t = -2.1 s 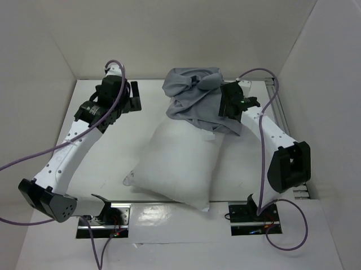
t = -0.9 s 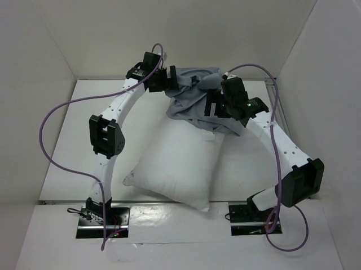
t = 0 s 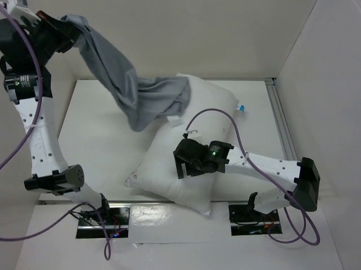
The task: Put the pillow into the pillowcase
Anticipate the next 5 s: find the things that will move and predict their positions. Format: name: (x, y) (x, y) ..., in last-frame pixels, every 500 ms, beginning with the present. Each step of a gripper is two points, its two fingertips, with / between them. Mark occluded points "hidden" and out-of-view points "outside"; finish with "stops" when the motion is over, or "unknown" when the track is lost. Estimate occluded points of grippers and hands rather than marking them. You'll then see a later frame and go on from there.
white pillow: (187, 144) (220, 116) (230, 118) stops
grey pillowcase: (130, 82) (102, 94) (113, 100) (116, 100) (124, 104) (129, 110) (126, 113) (123, 120) (125, 124) (126, 123) (126, 119)
robot's left gripper: (83, 26)/(83, 26) (100, 52)/(100, 52) (106, 57)/(106, 57) (109, 58)/(109, 58) (108, 55)/(108, 55) (108, 57)/(108, 57) (113, 65)/(113, 65) (113, 67)/(113, 67) (115, 72)/(115, 72) (115, 72)/(115, 72) (113, 66)/(113, 66)
robot's right gripper: (181, 173)/(199, 169) (235, 128)/(235, 128) (190, 121)/(191, 121) (188, 123)/(205, 122) (147, 115)/(161, 110) (168, 99)/(168, 99) (163, 98)/(169, 96) (133, 160)/(135, 158) (153, 134)/(167, 128) (154, 128)/(162, 129) (149, 129)/(153, 132)

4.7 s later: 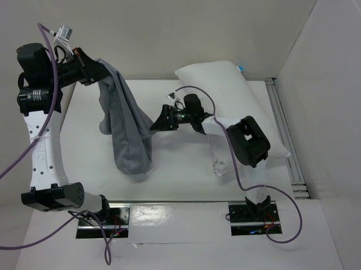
grey pillowcase: (125, 120) (126, 119) (130, 114) (142, 99) (146, 93) (137, 126) (133, 135) (133, 133) (140, 129) (147, 127) (148, 127)
robot's left gripper: (114, 70)/(114, 70) (113, 67)/(113, 67) (113, 67)/(113, 67) (111, 65)/(111, 65) (90, 52)/(90, 52) (97, 73)/(98, 72) (101, 114)/(114, 104) (104, 144)/(117, 134) (103, 141)/(115, 131) (98, 126)/(110, 114) (104, 119)/(110, 113)
robot's right gripper: (151, 129)/(158, 130) (148, 126)/(151, 128) (153, 122)/(153, 122) (195, 61)/(195, 61) (224, 23)/(224, 23) (166, 63)/(168, 63) (165, 104)/(178, 101) (163, 177)/(178, 171) (175, 169)/(175, 169) (165, 138)/(185, 133) (158, 155)/(176, 148)

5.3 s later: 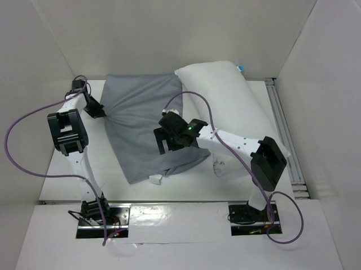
grey pillowcase: (148, 127) (130, 134) stops
robot's left gripper: (104, 116)/(104, 116) (84, 133)/(94, 119) (131, 135)/(143, 134) (146, 174)/(160, 180) (145, 174)/(157, 179) (147, 174)/(149, 174) (160, 157)/(175, 162) (168, 154)/(179, 160) (171, 152)/(171, 152) (166, 153)/(178, 159) (168, 156)/(176, 161)
robot's right gripper: (162, 150)/(180, 144) (171, 143)/(189, 141) (183, 131)/(202, 130) (203, 122)/(222, 125) (203, 124)/(222, 127) (206, 124)/(225, 127) (207, 123)/(226, 126) (211, 122)/(231, 126) (212, 123)/(232, 126) (221, 128)/(240, 134) (232, 127)/(250, 136)

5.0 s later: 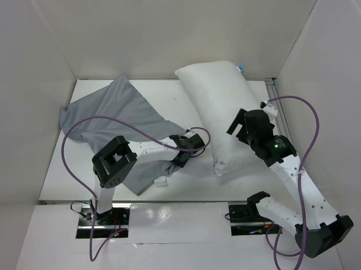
white pillow: (232, 119) (232, 119) (232, 119) (232, 119) (232, 119) (232, 119) (232, 121) (234, 130) (233, 135) (231, 135) (227, 130)
grey pillowcase: (129, 133) (129, 133) (129, 133) (129, 133) (129, 132) (127, 129) (126, 128) stops
robot's left gripper: (168, 156)/(177, 161) (170, 156)/(173, 158) (174, 155)/(176, 156) (173, 154)/(173, 154) (170, 135)/(170, 135) (161, 106)/(161, 106) (158, 102)/(158, 102) (155, 99)/(155, 99) (153, 102)/(153, 102) (150, 101)/(150, 101) (151, 96)/(151, 96)
robot's right gripper: (232, 127)/(250, 136) (230, 127)/(249, 136) (228, 128)/(247, 136) (227, 128)/(245, 137) (222, 130)/(241, 137) (215, 97)/(235, 100) (220, 106)/(220, 106) (225, 129)/(237, 131) (204, 93)/(223, 98) (209, 99)/(209, 99) (217, 102)/(217, 102)

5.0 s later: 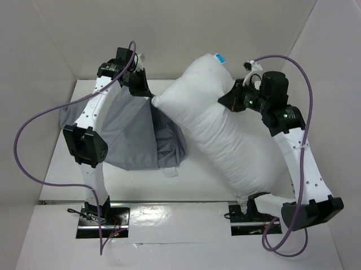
white pillow: (227, 130) (208, 148) (202, 161) (206, 153) (209, 147) (209, 146) (209, 145) (209, 143) (209, 144) (210, 145) (216, 151)
grey pillowcase: (126, 127) (123, 124) (118, 121) (116, 120) stops
robot's left gripper: (151, 96)/(151, 96) (148, 94)/(148, 94) (141, 85)/(141, 85) (137, 93)/(137, 93) (144, 104)/(144, 104) (144, 106)/(144, 106) (142, 109)/(142, 109) (135, 120)/(150, 116) (145, 124)/(145, 124) (134, 117)/(134, 117) (135, 109)/(135, 109)
robot's right gripper: (219, 100)/(219, 100) (192, 137)/(192, 137) (177, 160)/(177, 160) (189, 142)/(189, 142) (189, 135)/(201, 131) (162, 146)/(179, 143) (180, 132)/(180, 132) (173, 127)/(185, 126) (146, 127)/(166, 125) (165, 130)/(165, 130) (170, 148)/(170, 148)

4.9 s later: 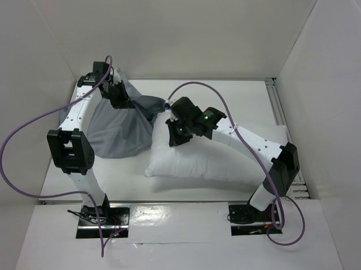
white pillow: (217, 151) (210, 145) (218, 143) (217, 156) (214, 150) (221, 146) (218, 146) (218, 149) (218, 150) (218, 151) (217, 154)
robot's left gripper: (134, 107)/(134, 107) (135, 125)/(135, 125) (135, 133)/(135, 133) (139, 125)/(139, 125) (139, 116)/(139, 116) (135, 137)/(135, 137) (137, 138)/(137, 138) (135, 135)/(135, 135) (129, 141)/(141, 136) (134, 144)/(136, 142) (134, 131)/(134, 131)
robot's right gripper: (171, 145)/(171, 145) (161, 133)/(161, 133) (182, 118)/(182, 118) (177, 151)/(177, 151) (174, 137)/(174, 137) (180, 125)/(180, 125) (170, 130)/(170, 129) (149, 141)/(168, 133) (163, 144)/(163, 144) (163, 148)/(163, 148) (169, 156)/(169, 156)

